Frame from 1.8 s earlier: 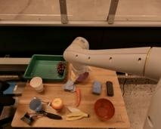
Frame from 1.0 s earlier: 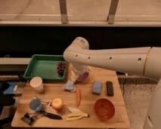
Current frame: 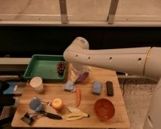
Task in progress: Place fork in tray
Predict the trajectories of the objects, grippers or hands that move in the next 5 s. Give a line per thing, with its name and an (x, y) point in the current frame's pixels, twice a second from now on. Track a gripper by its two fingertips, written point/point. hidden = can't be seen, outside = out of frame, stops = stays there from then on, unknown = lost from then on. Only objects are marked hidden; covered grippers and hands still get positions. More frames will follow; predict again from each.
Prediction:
blue cup: (36, 105) (36, 105) (36, 105) (36, 105) (36, 105) (36, 105) (36, 105) (36, 105) (37, 104) (38, 103) (40, 104)
robot's right gripper: (75, 80)/(91, 71) (75, 80)/(91, 71) (69, 78)/(84, 68) (53, 80)/(66, 67) (51, 80)/(64, 68) (47, 88)/(59, 75) (46, 96)/(57, 83) (45, 100)/(57, 86) (43, 103)/(55, 89) (46, 108)/(58, 94) (47, 110)/(59, 96)

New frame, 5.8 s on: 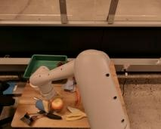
metal fork: (44, 102) (44, 102) (44, 102) (44, 103) (44, 103) (44, 102) (45, 98) (50, 88) (56, 82) (61, 76) (60, 66)
blue cup: (42, 105) (41, 105) (40, 107) (40, 108) (39, 110) stops
black-handled kitchen utensil: (47, 116) (46, 116) (46, 117) (45, 118) stops
black snack packet: (27, 119) (25, 122) (26, 123) (26, 124) stops
robot's right gripper: (49, 111)/(61, 97) (48, 110)/(60, 97) (48, 110)/(60, 96) (52, 106)/(57, 100) (54, 103)/(54, 102) (53, 103)/(54, 102) (54, 97)/(55, 97) (56, 86)/(57, 85) (61, 78)/(62, 78) (64, 71)/(65, 70) (63, 58)/(64, 57)

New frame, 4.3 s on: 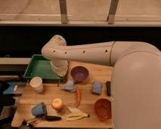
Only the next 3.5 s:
metal fork: (60, 80) (62, 70) (57, 60) (56, 66) (50, 70) (49, 71) (50, 72) (52, 72)
robot's right gripper: (64, 74)/(64, 74) (65, 64)/(66, 63) (60, 54)/(61, 53) (60, 59)/(61, 58) (52, 65)/(56, 61) (45, 69)/(55, 60) stops

